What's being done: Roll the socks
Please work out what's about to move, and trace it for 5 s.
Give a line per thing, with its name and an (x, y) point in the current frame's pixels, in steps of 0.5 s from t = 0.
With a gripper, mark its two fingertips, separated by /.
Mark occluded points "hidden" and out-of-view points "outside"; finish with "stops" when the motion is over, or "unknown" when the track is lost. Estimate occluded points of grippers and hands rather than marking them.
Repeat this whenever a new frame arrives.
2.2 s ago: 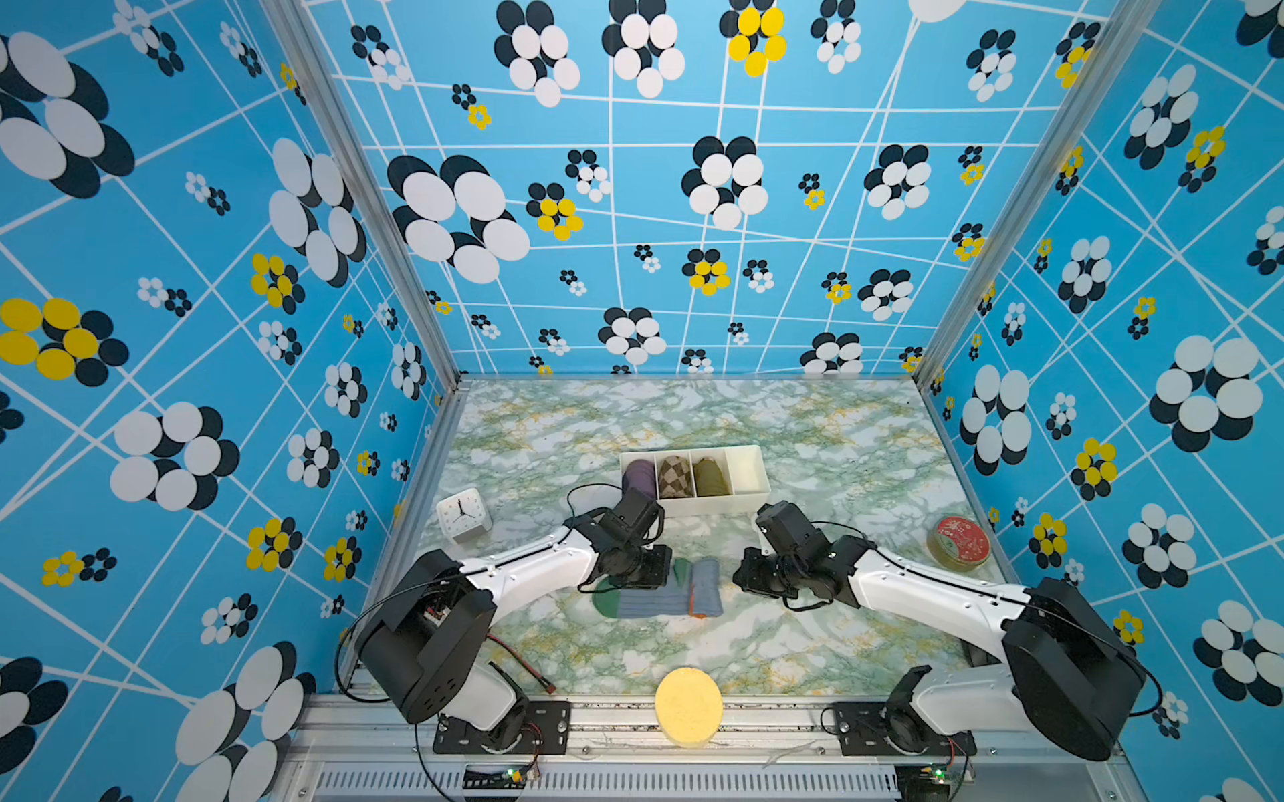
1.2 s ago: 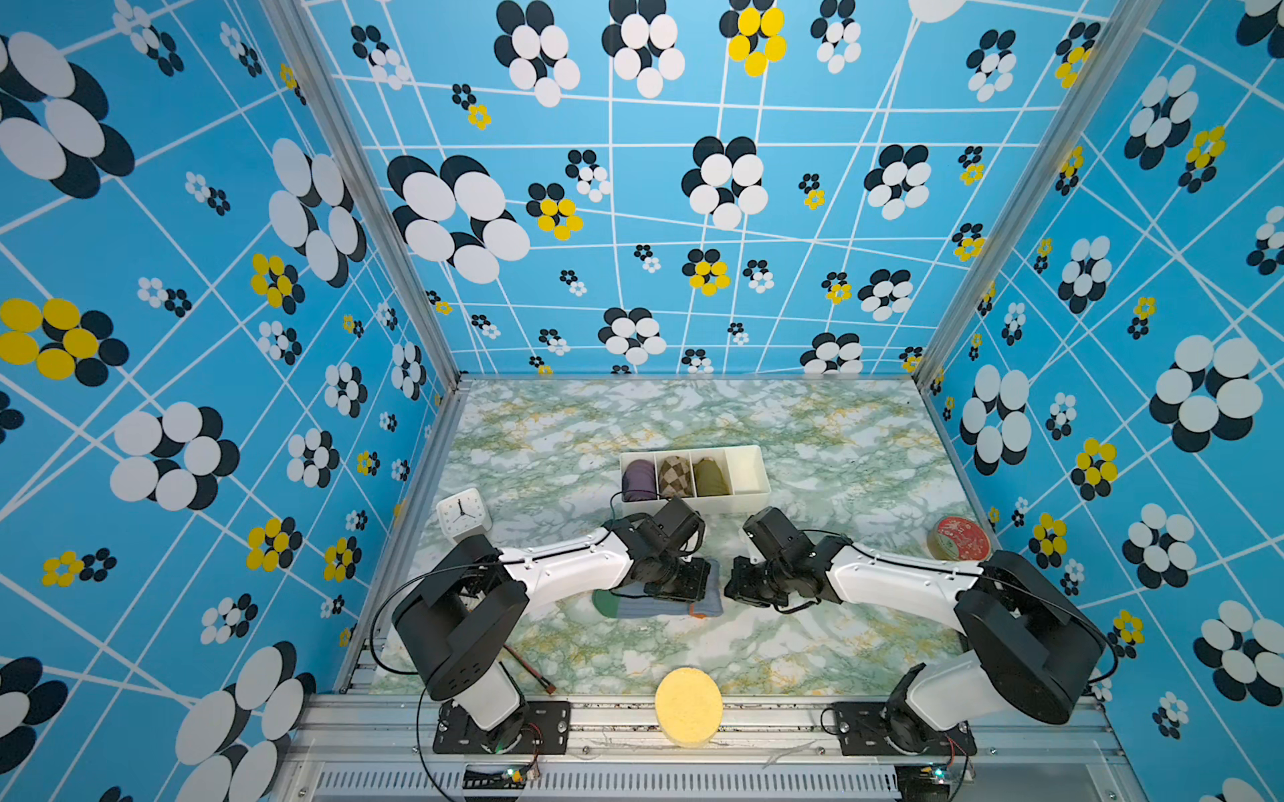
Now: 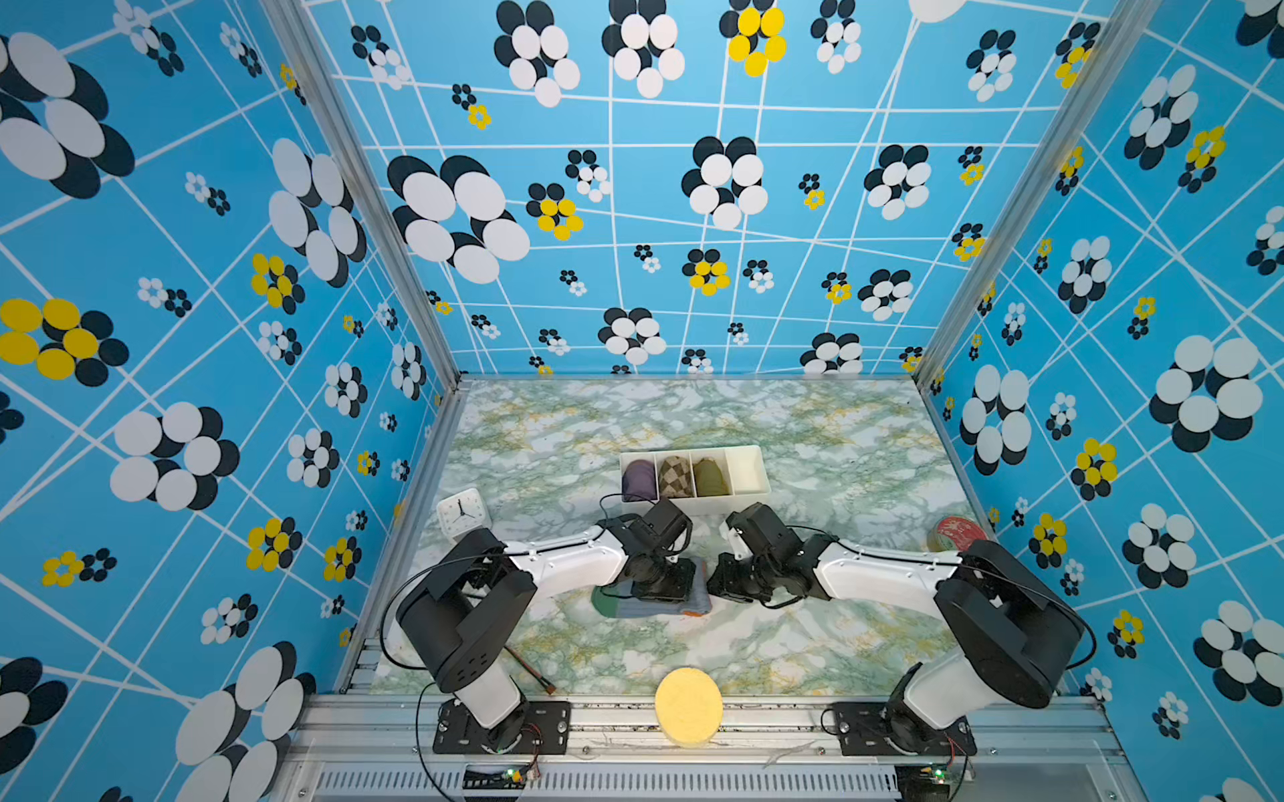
gray socks with green and orange trim: (654, 589) (648, 587) (645, 587) (641, 587) (636, 587) (630, 587) stops
robot's left gripper: (687, 597)/(687, 597) (672, 590)/(672, 590) (667, 585)/(667, 585) (653, 579)/(653, 579) (654, 577)/(654, 577) (649, 576)/(649, 576) (631, 579)/(631, 579) (640, 582)/(640, 582) (653, 594)/(653, 594) stops
robot's right gripper: (706, 589)/(711, 590) (701, 589)/(706, 589) (696, 587)/(700, 588) (687, 582)/(691, 582) (675, 582)/(679, 583) (661, 579)/(665, 580) (650, 581)/(654, 581) (646, 582)/(650, 582) (647, 585)/(651, 586) (642, 579)/(648, 580) (654, 560)/(662, 562)

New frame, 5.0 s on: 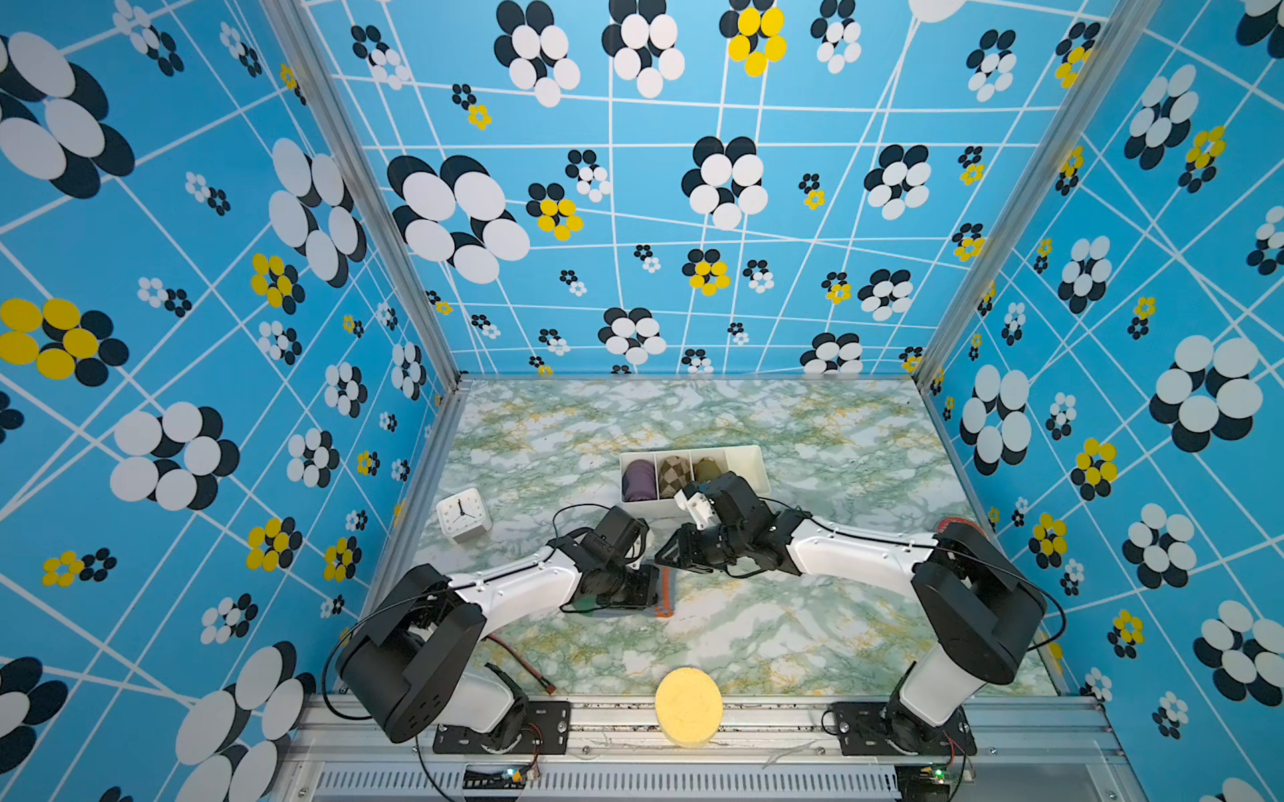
gray socks with green and orange trim: (624, 587) (624, 587) (625, 587) (626, 587) (642, 581) (673, 571) (687, 571) (695, 574) stops
robot's left gripper: (656, 600)/(656, 600) (657, 595)/(657, 595) (655, 591)/(655, 591) (659, 590)/(659, 590) (674, 583)/(674, 583) (708, 573)/(708, 573) (723, 571)/(723, 571) stops
robot's right gripper: (656, 559)/(665, 561) (671, 584)/(684, 586) (665, 585)/(678, 587) (662, 580)/(669, 580) (679, 574)/(682, 574) (714, 570)/(717, 569) (740, 577)/(743, 577) (739, 578)/(747, 578) (744, 572)/(757, 575) (754, 573)/(764, 576) (755, 577)/(763, 579)

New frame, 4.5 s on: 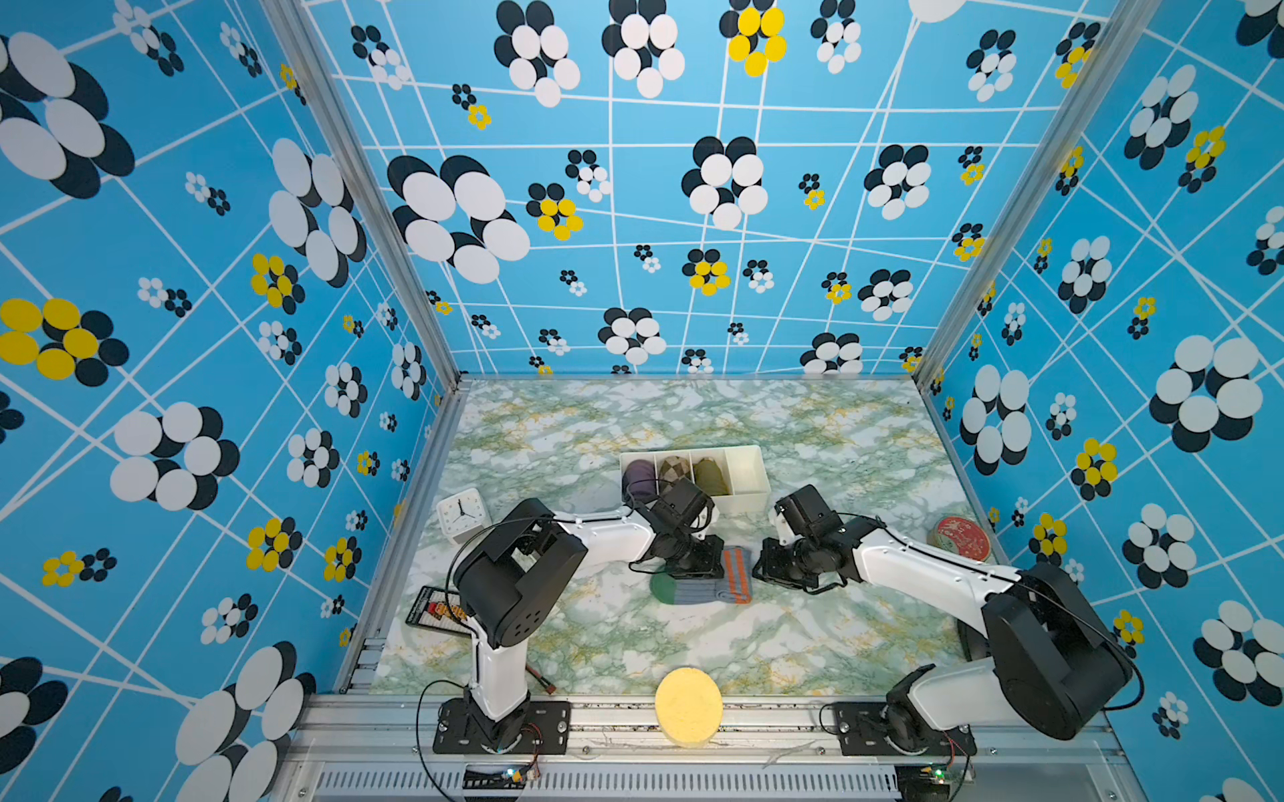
robot's left gripper: (723, 575)/(723, 575) (722, 575)/(722, 575) (719, 575)/(719, 575) (718, 576)/(718, 576) (717, 577)/(717, 577) (716, 579)/(716, 579) (714, 578)/(714, 578) (706, 577)/(707, 577) (698, 565)/(699, 565) (711, 567)/(711, 567) (715, 580)/(715, 580)
robot's right gripper: (754, 573)/(764, 576) (755, 577)/(763, 579) (747, 573)/(755, 575) (737, 573)/(744, 574) (723, 567)/(735, 570) (719, 572)/(732, 576) (719, 572)/(721, 573) stops

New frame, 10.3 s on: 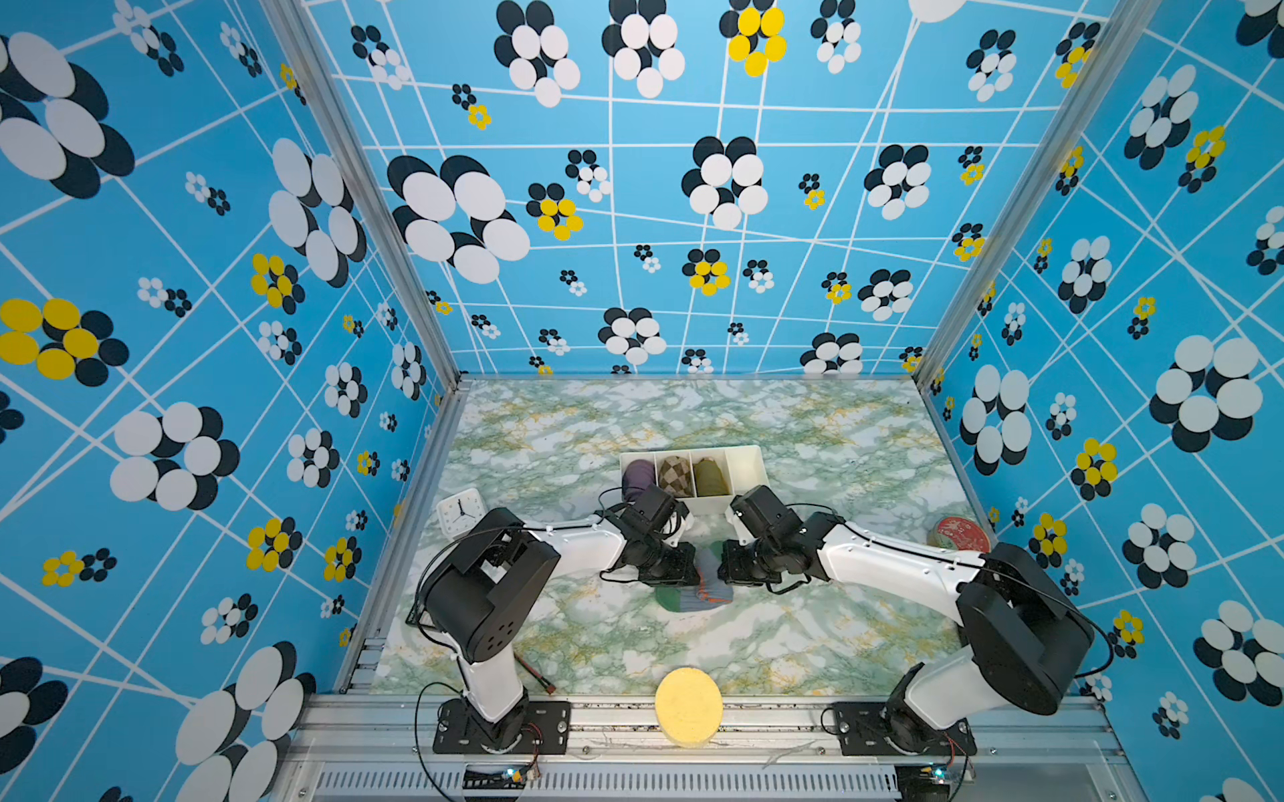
robot's left gripper: (697, 582)/(699, 582) (689, 577)/(691, 577) (709, 576)/(711, 576) (712, 592)/(714, 592) (715, 596)/(716, 596) (719, 597)/(719, 597) (716, 596)/(716, 596) (709, 593)/(709, 593) (701, 591)/(701, 591) (685, 590)/(685, 590) (681, 590)/(681, 590)

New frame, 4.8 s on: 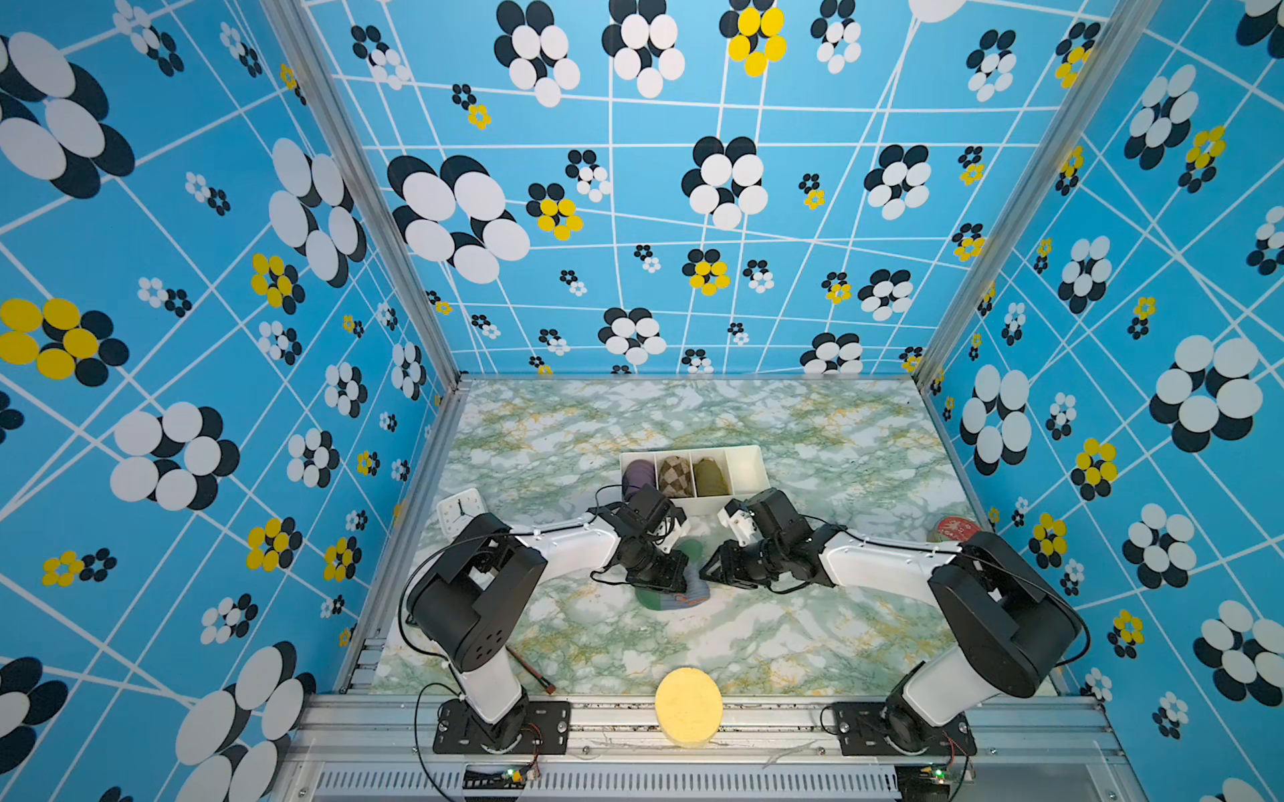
gray socks with green and orange trim: (676, 575) (675, 575) (674, 575) (674, 575) (676, 577) (685, 580) (694, 580) (700, 575) stops
robot's left gripper: (683, 590)/(683, 590) (682, 590)/(682, 590) (681, 590)/(681, 590) (681, 590)/(681, 590) (680, 590)/(681, 590) (666, 580)/(668, 580) (666, 596)/(667, 596) (670, 589)/(670, 589) (677, 578)/(677, 578) (692, 569)/(693, 569) (709, 563)/(710, 562)

